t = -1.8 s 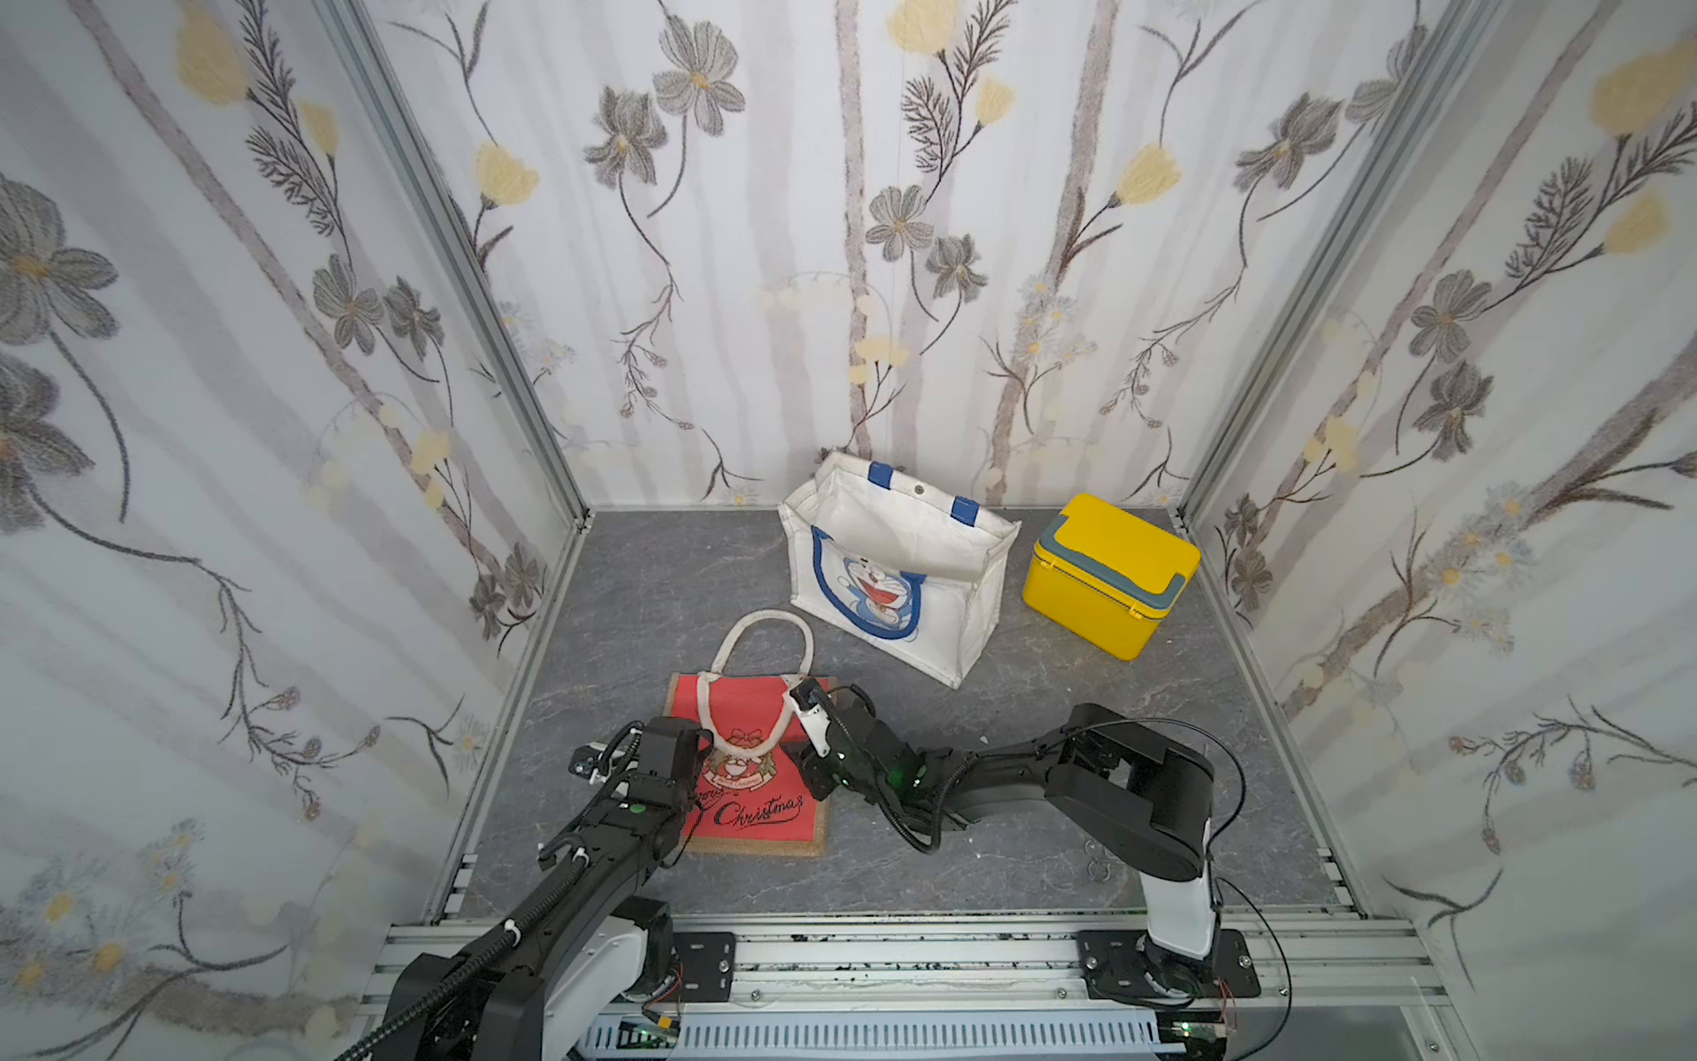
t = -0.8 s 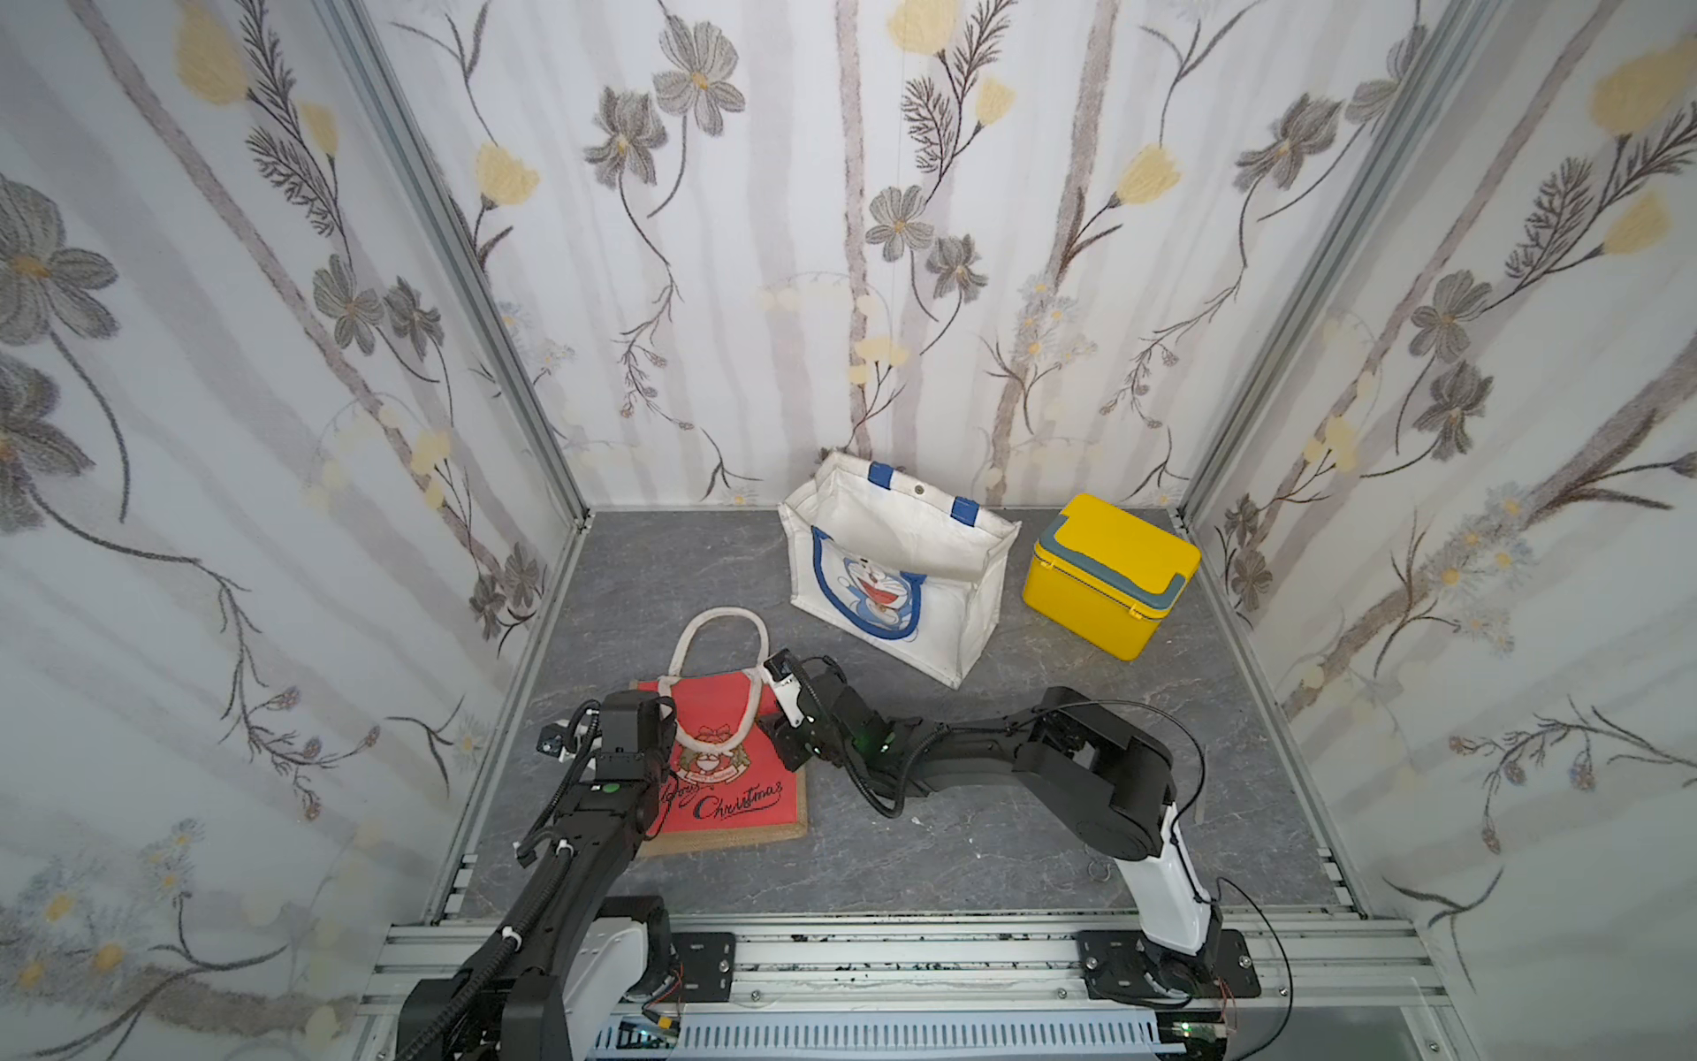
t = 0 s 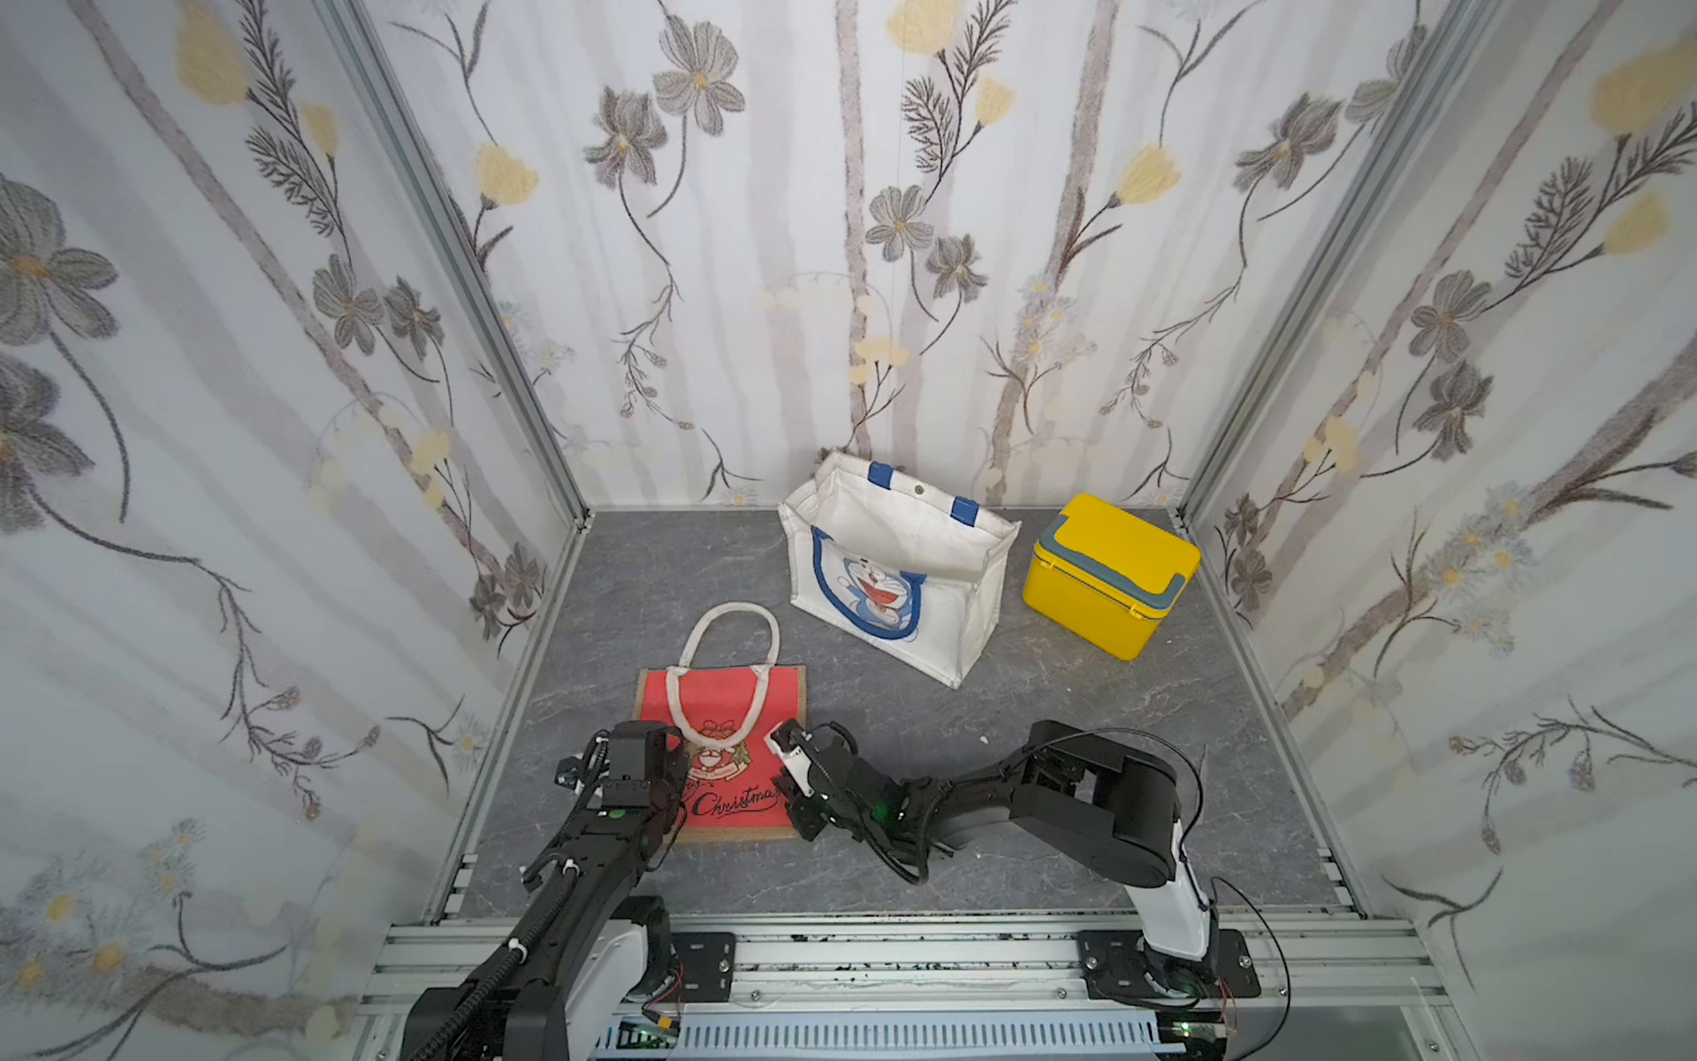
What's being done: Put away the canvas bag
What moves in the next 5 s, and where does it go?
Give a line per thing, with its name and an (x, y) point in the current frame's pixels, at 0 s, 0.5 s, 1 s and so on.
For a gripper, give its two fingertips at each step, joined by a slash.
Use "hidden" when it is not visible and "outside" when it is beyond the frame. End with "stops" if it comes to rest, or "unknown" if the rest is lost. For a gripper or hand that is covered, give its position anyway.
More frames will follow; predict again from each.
robot's left gripper: (667, 779)/(670, 769) (659, 773)/(662, 762) (658, 758)/(661, 746) (674, 759)/(675, 755) (670, 764)/(671, 761) (666, 766)/(667, 762) (664, 767)/(664, 763) (663, 769)/(664, 766) (666, 769)/(666, 766) (656, 767)/(669, 719) (655, 755)/(683, 694)
robot's right gripper: (775, 783)/(782, 775) (748, 759)/(779, 725) (730, 730)/(775, 678) (706, 748)/(737, 697) (721, 738)/(726, 728) (723, 716)/(724, 713) (720, 662)/(722, 660) (728, 611)/(730, 608) (731, 605)/(755, 585) (715, 611)/(769, 571) (760, 683)/(818, 647)

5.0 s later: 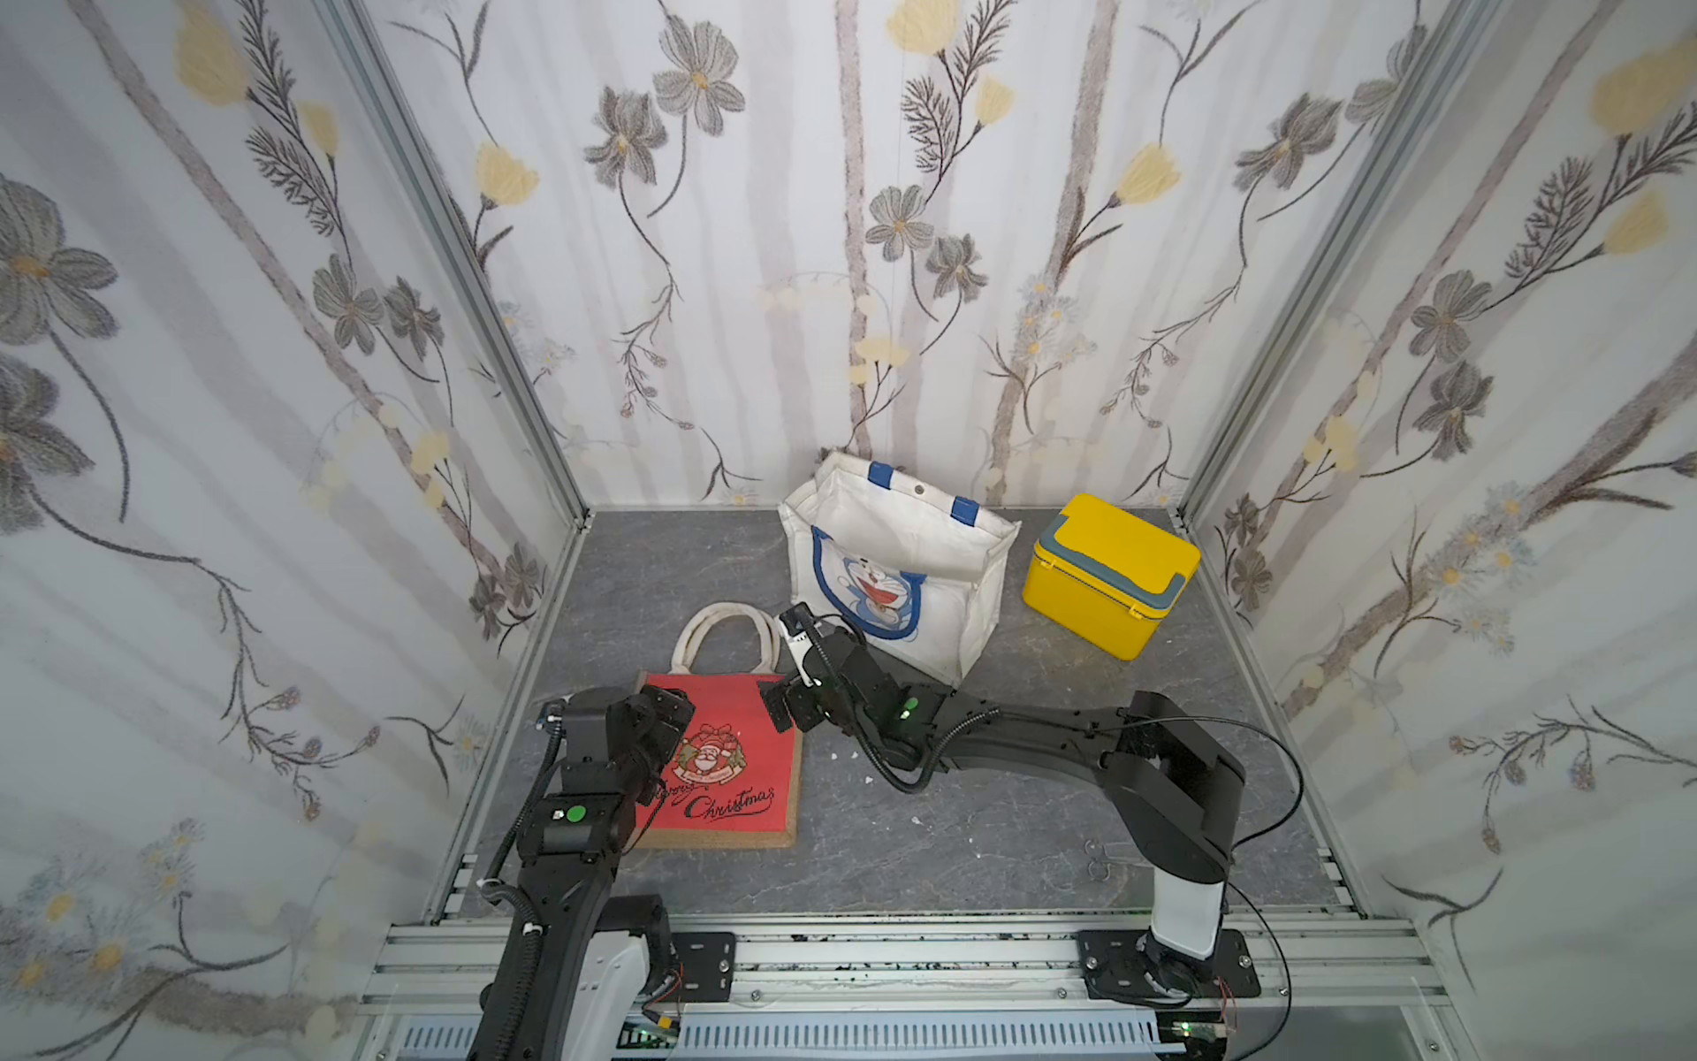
red Christmas tote bag: (716, 748) (716, 748) (707, 744) (684, 733) (661, 723) (652, 719) (650, 718) (634, 710) (634, 695) (627, 709) (626, 714)
robot's left gripper: (655, 755)/(683, 694) (671, 830)/(696, 771) (690, 833)/(699, 809) (687, 811)/(689, 805) (637, 811)/(645, 766) (572, 789)/(583, 729) (605, 809)/(609, 786) (573, 804)/(574, 791) (577, 786)/(575, 761) (594, 799)/(591, 740) (567, 775)/(571, 700)
robot's right gripper: (760, 683)/(818, 647) (776, 744)/(819, 725) (774, 760)/(786, 754) (766, 746)/(768, 745) (734, 727)/(735, 726) (728, 719)/(730, 718) (728, 723)/(730, 722) (703, 716)/(704, 715) (705, 701)/(707, 701) (700, 685)/(737, 673) (735, 646)/(796, 622)

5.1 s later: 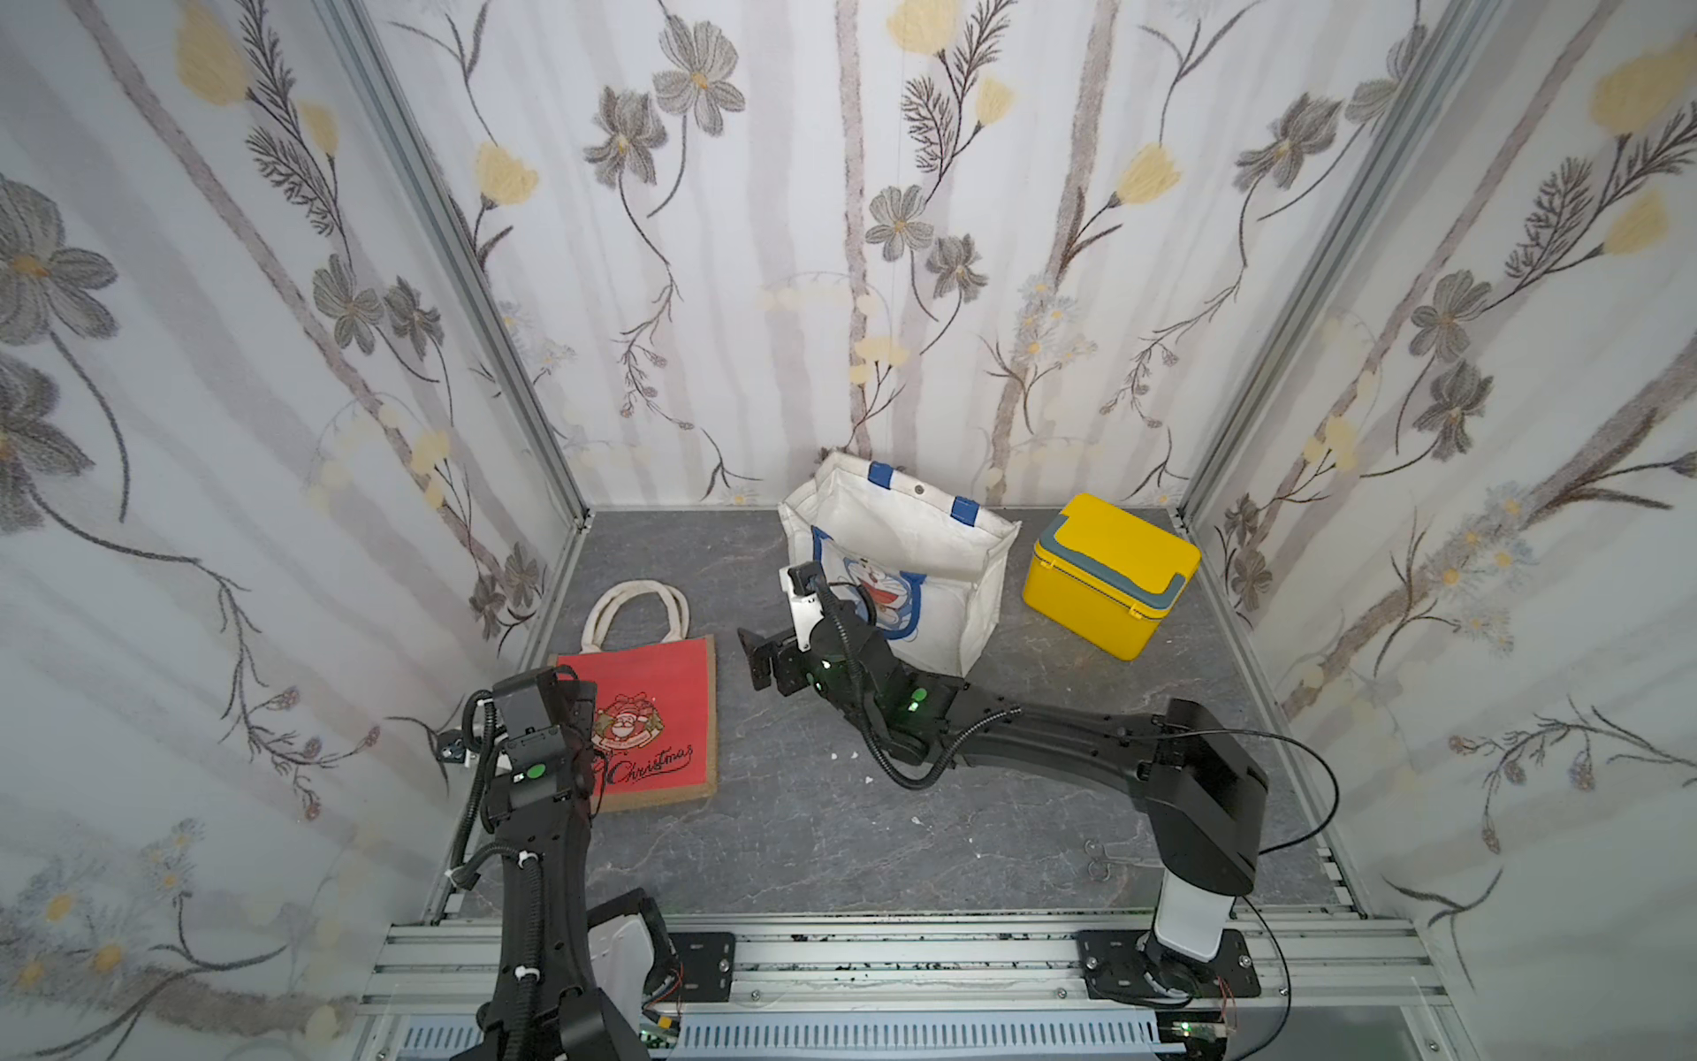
white Doraemon canvas bag: (899, 565) (899, 566) (899, 568) (903, 579) (939, 619) (964, 664) (968, 695) (986, 697) (987, 719) (992, 763) (974, 765)
robot's left gripper: (560, 765)/(568, 691) (604, 642)/(639, 599) (699, 611)/(752, 614) (717, 624)/(775, 632) (753, 642)/(812, 670) (818, 656)/(868, 706) (867, 689)/(889, 722) (889, 701)/(904, 724) (887, 719)/(889, 724) (877, 738)/(880, 742) (847, 715)/(851, 717)
robot's right gripper: (743, 628)/(809, 601) (836, 547)/(901, 515) (834, 554)/(872, 518) (849, 541)/(851, 538) (878, 626)/(879, 624) (925, 694)/(926, 691) (938, 708)/(941, 699) (937, 714)/(946, 687) (939, 718)/(966, 656) (911, 722)/(937, 651) (915, 732)/(940, 673)

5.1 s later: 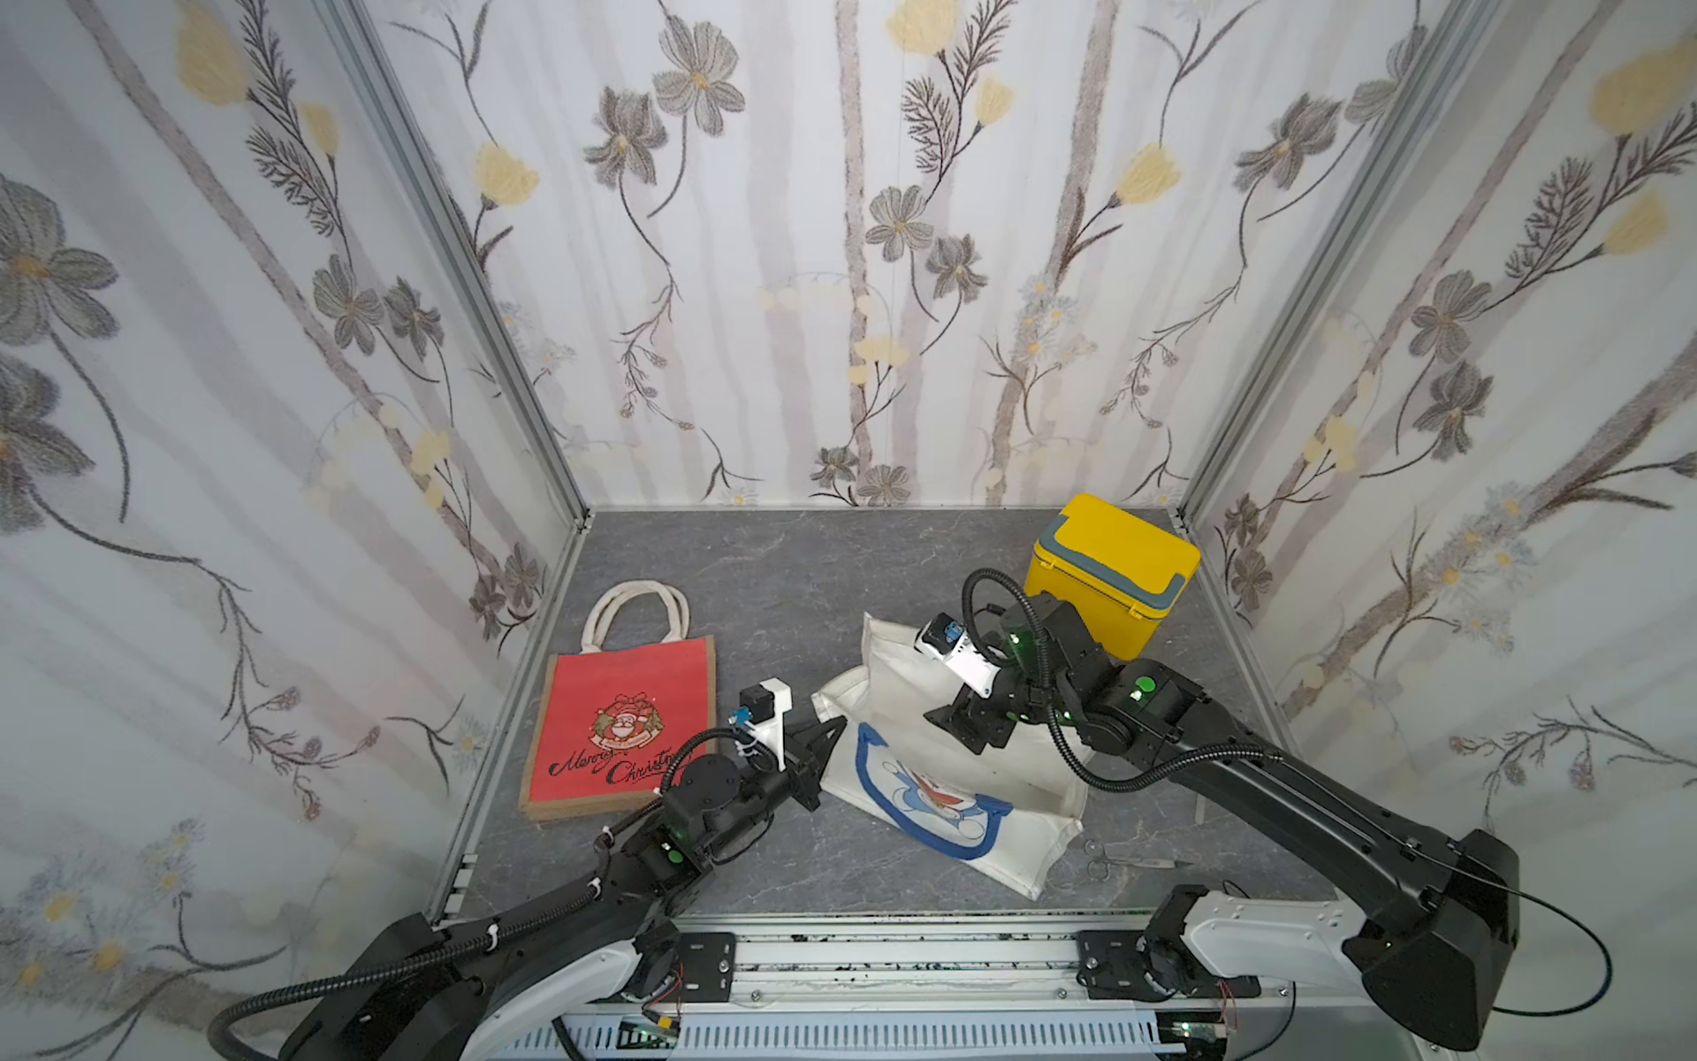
robot's left gripper: (839, 717)/(842, 719) (847, 743)/(850, 746) (846, 723)/(870, 745) (871, 748)/(879, 760) (873, 747)/(880, 757) (878, 738)/(887, 750) (878, 731)/(888, 744) (871, 721)/(884, 738) (838, 702)/(866, 734) (843, 670)/(883, 726) (881, 699)/(893, 725)
robot's right gripper: (927, 715)/(958, 662) (881, 645)/(916, 598) (883, 698)/(915, 628) (856, 731)/(882, 660) (869, 720)/(895, 651) (865, 740)/(888, 671) (867, 732)/(891, 661) (867, 721)/(883, 679) (879, 697)/(881, 693) (885, 705)/(887, 700) (888, 709)/(901, 668)

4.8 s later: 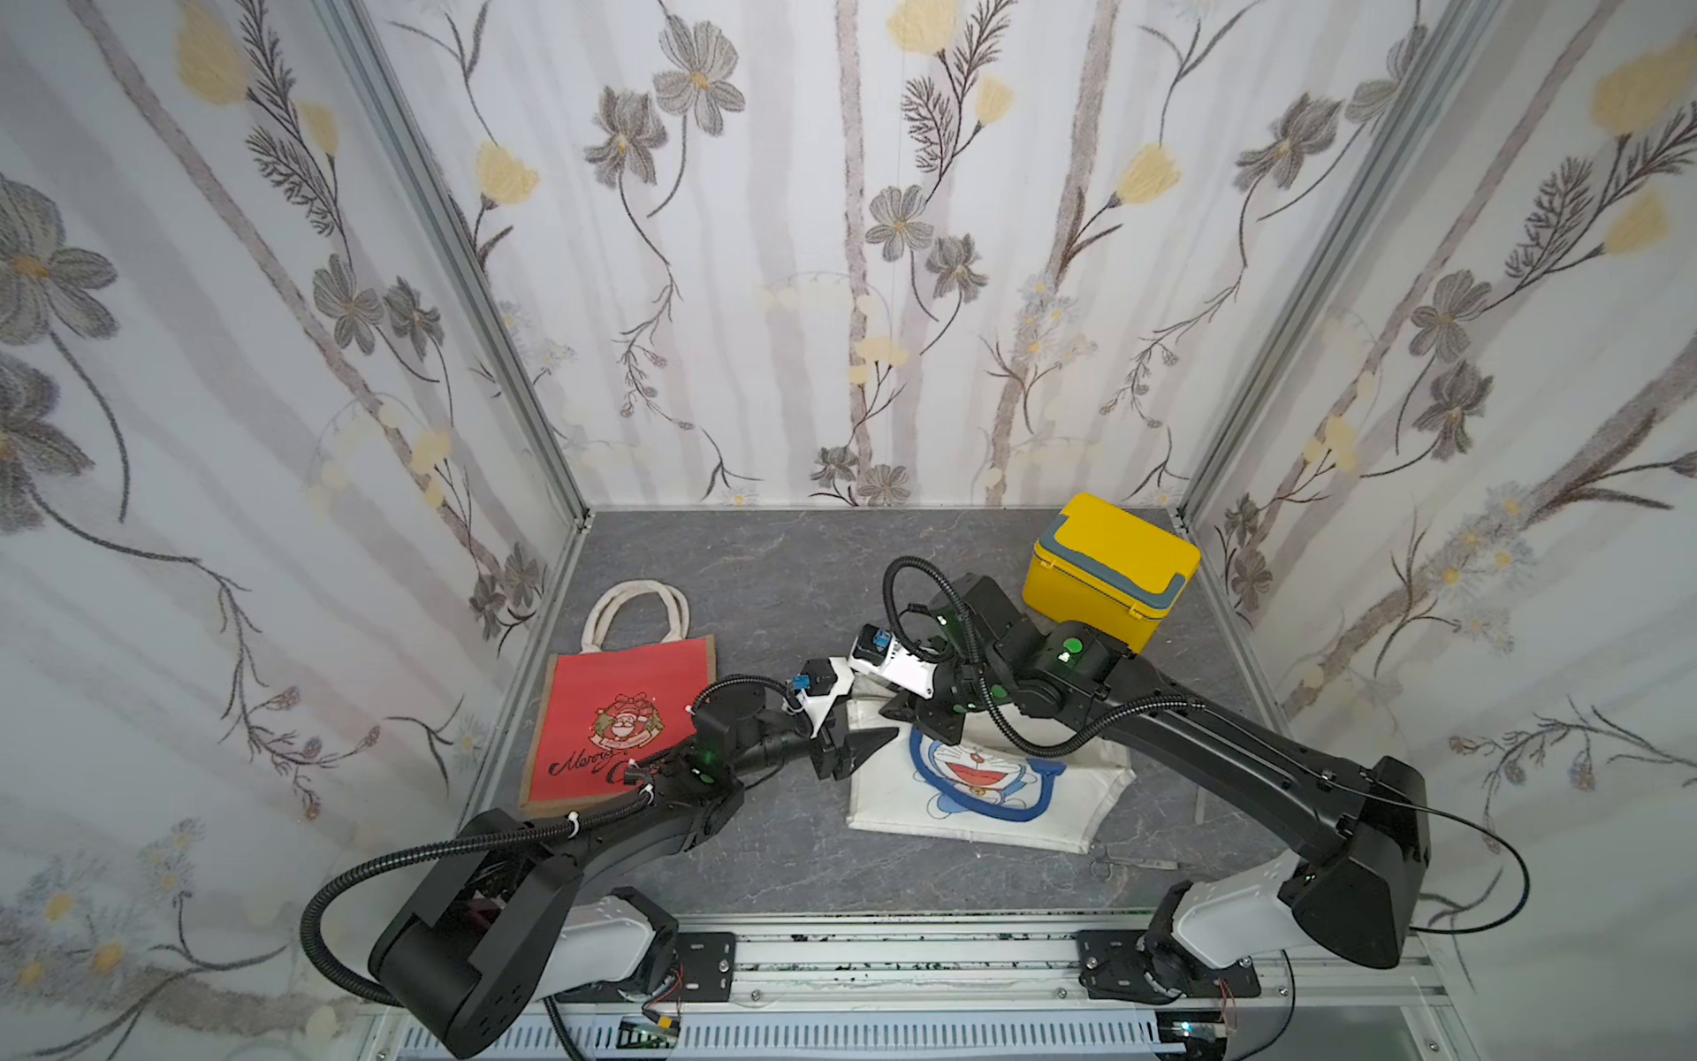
white Doraemon canvas bag: (984, 756) (986, 756) (989, 751) (984, 747) (979, 743) (970, 741) (959, 742) (955, 744) (952, 745) (949, 743) (935, 743)
robot's left gripper: (872, 684)/(894, 729) (886, 699)/(895, 717) (887, 709)/(891, 716) (873, 704)/(879, 714) (877, 690)/(885, 703) (869, 695)/(872, 700) (858, 696)/(861, 700) (855, 698)/(858, 702) (834, 643)/(871, 688) (855, 649)/(894, 698) (891, 673)/(908, 706)
robot's right gripper: (885, 712)/(890, 693) (889, 717)/(915, 646) (886, 715)/(902, 649) (902, 692)/(910, 664) (910, 683)/(911, 679) (931, 691)/(937, 675) (931, 706)/(941, 677) (944, 691)/(945, 688) (939, 689)/(940, 685) (936, 692)/(938, 688) (927, 700)/(928, 695)

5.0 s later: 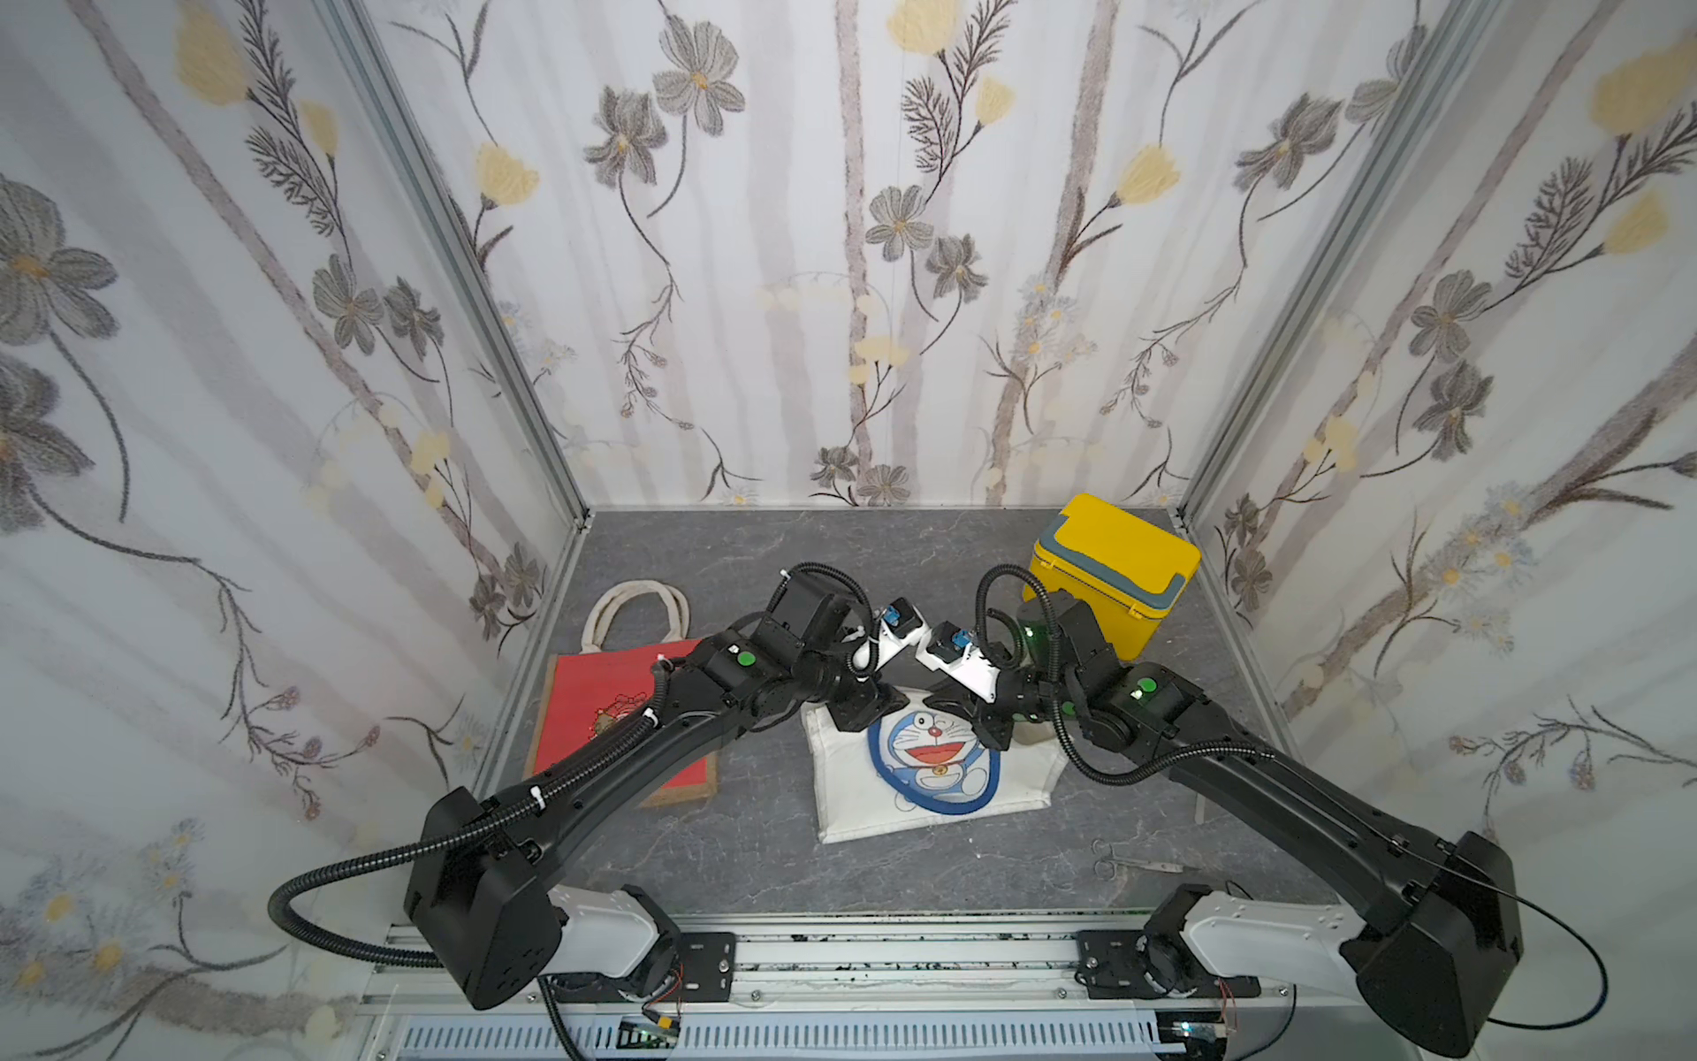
white Doraemon canvas bag: (936, 743) (926, 740) (918, 738) (910, 732) (897, 737) (887, 741) (884, 744) (880, 746) (873, 751) (867, 758) (864, 763)
robot's left gripper: (888, 670)/(908, 707) (891, 691)/(894, 697) (878, 693)/(881, 699) (872, 688)/(876, 694) (869, 666)/(890, 701) (905, 645)/(929, 692) (932, 670)/(941, 690) (939, 643)/(966, 702) (950, 679)/(954, 688) (946, 682)/(950, 692) (940, 690)/(943, 700)
robot's right gripper: (927, 700)/(928, 696) (931, 725)/(961, 657) (992, 708)/(1038, 649) (985, 719)/(1009, 675) (992, 698)/(999, 687) (979, 696)/(980, 694) (975, 696)/(976, 694) (972, 698)/(973, 696) (981, 707)/(989, 690) (991, 699)/(1005, 673) (997, 700)/(1002, 686)

